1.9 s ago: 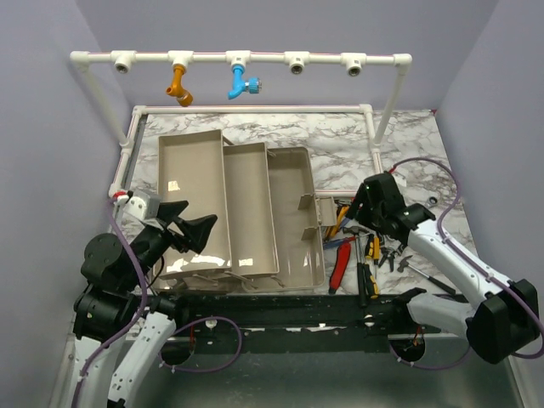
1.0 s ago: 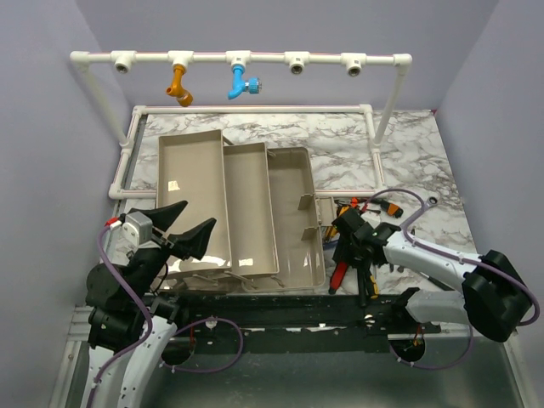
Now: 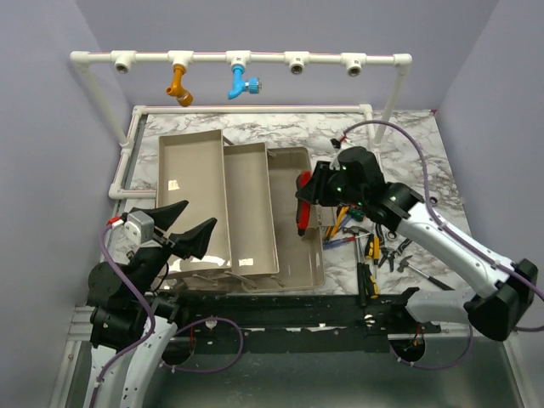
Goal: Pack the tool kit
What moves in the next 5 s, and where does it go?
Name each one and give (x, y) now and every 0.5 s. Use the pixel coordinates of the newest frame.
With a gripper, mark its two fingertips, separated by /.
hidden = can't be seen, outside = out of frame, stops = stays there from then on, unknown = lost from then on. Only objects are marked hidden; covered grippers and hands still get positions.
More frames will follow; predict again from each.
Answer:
red utility knife: (303, 203) (286, 199) (286, 206) (284, 216) (282, 222) stops
large blue-handled screwdriver: (345, 241) (345, 241) (345, 241) (345, 241) (345, 241) (345, 241) (345, 240) (350, 228) (364, 201) (344, 167) (332, 170)
robot's left gripper: (189, 201)/(214, 216) (188, 201)/(214, 215) (190, 201)/(215, 216) (191, 201)/(216, 217) (191, 202)/(216, 217) (197, 200)/(221, 214) (197, 200)/(220, 214) (197, 200)/(220, 214) (213, 180)/(233, 196) (295, 183)/(312, 201) (318, 178)/(331, 191)
robot's right gripper: (299, 194)/(308, 194) (280, 185)/(289, 185) (279, 203)/(289, 203) (289, 189)/(307, 190) (351, 213)/(367, 221) (350, 237)/(361, 249) (345, 230)/(353, 242) (349, 235)/(350, 238) (374, 197)/(376, 200) (339, 159)/(341, 159) (330, 165)/(331, 164)

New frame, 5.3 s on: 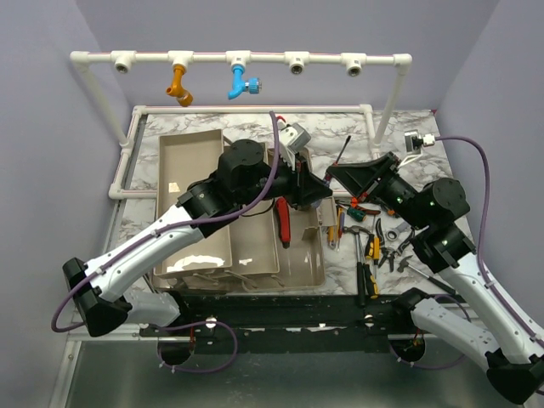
large blue-handled screwdriver: (331, 173) (279, 185) (227, 197) (204, 202) (205, 202) (205, 202) (205, 202) (205, 202) (205, 202) (205, 202) (192, 203)
stubby green screwdriver: (354, 213) (354, 213) (354, 213) hidden hidden hidden (353, 207) (351, 196) (317, 193) (263, 205) (251, 197)
robot's left gripper: (330, 187)/(330, 188) (264, 186)/(266, 187) (203, 207)/(206, 207) (190, 205)/(219, 208) (197, 200)/(225, 213) (208, 194)/(234, 207) (211, 193)/(236, 206) (222, 196)/(244, 209) (257, 179)/(278, 185) (235, 169)/(260, 178) (192, 175)/(224, 184)
robot's right gripper: (329, 167)/(330, 166) (342, 167)/(351, 167) (361, 191)/(380, 206) (358, 211)/(379, 224) (350, 205)/(373, 210) (348, 211)/(369, 214) (347, 215)/(359, 217) (354, 205)/(365, 208) (330, 191)/(338, 193) (266, 212)/(274, 212) (255, 208)/(263, 208)

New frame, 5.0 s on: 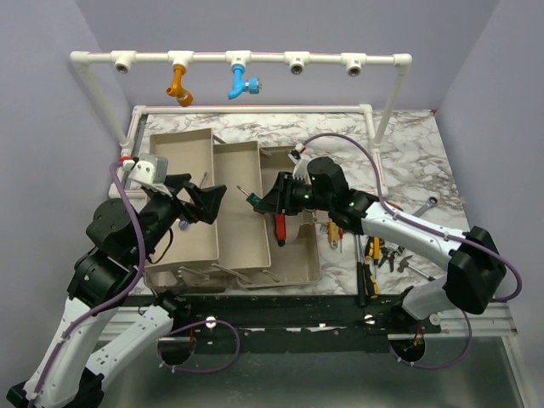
stubby green screwdriver: (251, 197) (242, 217) (237, 229) hidden hidden hidden hidden hidden hidden hidden hidden
black and yellow screwdriver: (371, 235) (371, 235) (371, 235) (371, 235) (371, 235) (370, 235) (368, 232) (369, 219) (364, 225) (362, 228) (360, 227)
slim orange screwdriver: (376, 256) (376, 256) (376, 256) (376, 256) (376, 256) (373, 257) (369, 254) (368, 246) (361, 248) stops
black and yellow screwdriver: (368, 271) (368, 271) (368, 271) (368, 271) (368, 271) (365, 270) (359, 268) stops
black-handled claw hammer: (360, 264) (360, 264) (360, 264) (360, 264) (360, 264) (357, 264) (352, 261) (350, 260) stops
robot's left gripper: (192, 174)/(224, 184) (189, 182)/(222, 195) (210, 188)/(238, 207) (232, 200)/(253, 224) stops
robot's right gripper: (255, 208)/(263, 208) (254, 203)/(273, 202) (313, 189)/(338, 192) (362, 221)/(390, 234) (371, 229)/(388, 241) (367, 238)/(382, 248) (366, 238)/(376, 245) (367, 223)/(377, 229) (356, 231)/(368, 237) (353, 227)/(369, 234) (352, 230)/(361, 235)

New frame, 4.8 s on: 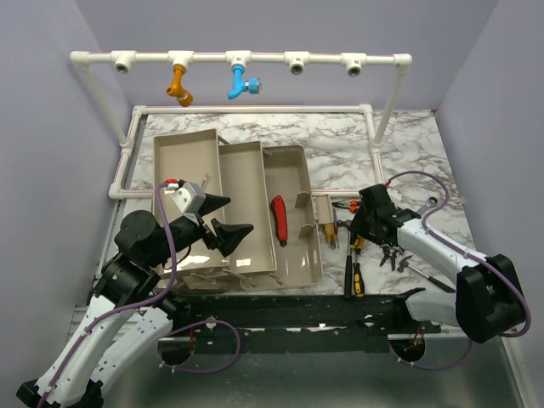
large blue-handled screwdriver: (194, 201) (194, 201) hidden hidden (196, 202) (196, 202) (196, 202) (189, 202) hidden hidden (178, 199)
black and yellow screwdriver: (362, 228) (359, 226) (348, 216) (336, 206) (329, 209) (297, 202) (244, 188) (203, 189) (195, 197) stops
robot's left gripper: (232, 200)/(253, 224) (233, 200)/(254, 224) (261, 202)/(280, 226) (297, 197)/(315, 208) (320, 195)/(333, 200) (328, 199)/(328, 199) (267, 177)/(267, 177) (194, 171)/(194, 171) (199, 181)/(199, 181) (195, 180)/(208, 181) (202, 182)/(231, 195)
robot's right gripper: (352, 229)/(366, 236) (353, 230)/(358, 233) (356, 216)/(362, 218) (330, 215)/(333, 213) (326, 219)/(327, 216) (324, 223)/(327, 215) (330, 216)/(341, 207) (338, 207)/(358, 209) (352, 214)/(376, 226) (353, 215)/(377, 227) (355, 221)/(378, 235)

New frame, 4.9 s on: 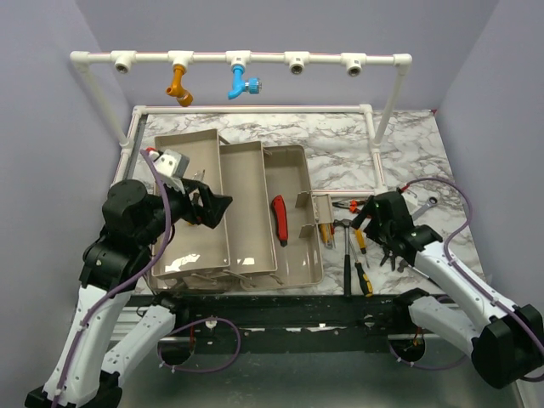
slim orange screwdriver: (362, 247) (362, 247) (362, 246) (357, 231) (336, 208) (330, 206) (306, 209) (255, 213) (249, 212) (253, 215) (259, 217)
black and yellow screwdriver: (360, 267) (360, 267) (358, 267) (338, 261) stops
black-handled claw hammer: (347, 257) (347, 257) (346, 256) (332, 252) stops
robot's left gripper: (203, 182)/(232, 196) (224, 200)/(244, 226) (226, 201)/(244, 230) (235, 197)/(251, 221) (299, 213)/(315, 233) (326, 202)/(337, 213) (326, 209)/(326, 210) (258, 210)/(259, 211) (248, 201)/(250, 202) (244, 204)/(264, 208) (240, 201)/(259, 212)
robot's right gripper: (355, 221)/(378, 235) (353, 233)/(374, 243) (358, 236)/(369, 241) (363, 217)/(364, 218) (334, 192)/(335, 192) (330, 196)/(331, 196) (331, 201)/(336, 199) (339, 202)/(352, 205) (351, 205)/(372, 218) (353, 212)/(376, 226) (343, 229)/(361, 240)

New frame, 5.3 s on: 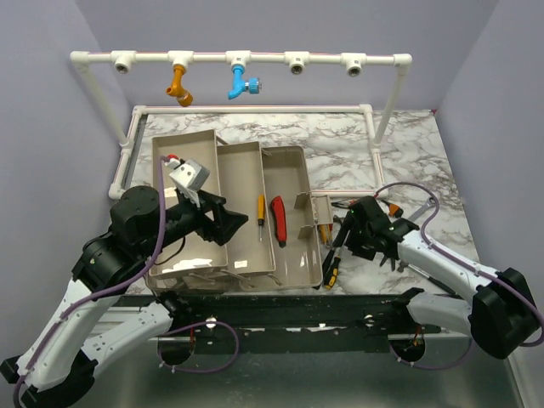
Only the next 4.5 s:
black and yellow screwdriver: (338, 261) (337, 260) (342, 257) (350, 239) (334, 221) (304, 214) (292, 218) (287, 234) (297, 248) (300, 251)
robot's left gripper: (229, 201)/(248, 215) (221, 202)/(240, 218) (226, 203)/(245, 220) (253, 224)/(271, 243) (273, 234)/(289, 253) (234, 203)/(259, 225) (210, 198)/(239, 219) (217, 202)/(243, 228) (221, 205)/(246, 231) (226, 212)/(248, 241)
robot's right gripper: (335, 243)/(354, 252) (334, 260)/(348, 267) (339, 259)/(342, 260) (350, 237)/(353, 239) (336, 224)/(338, 224) (299, 216)/(301, 216) (286, 219)/(289, 218) (282, 235)/(288, 235) (300, 217)/(313, 219) (344, 232)/(367, 242)

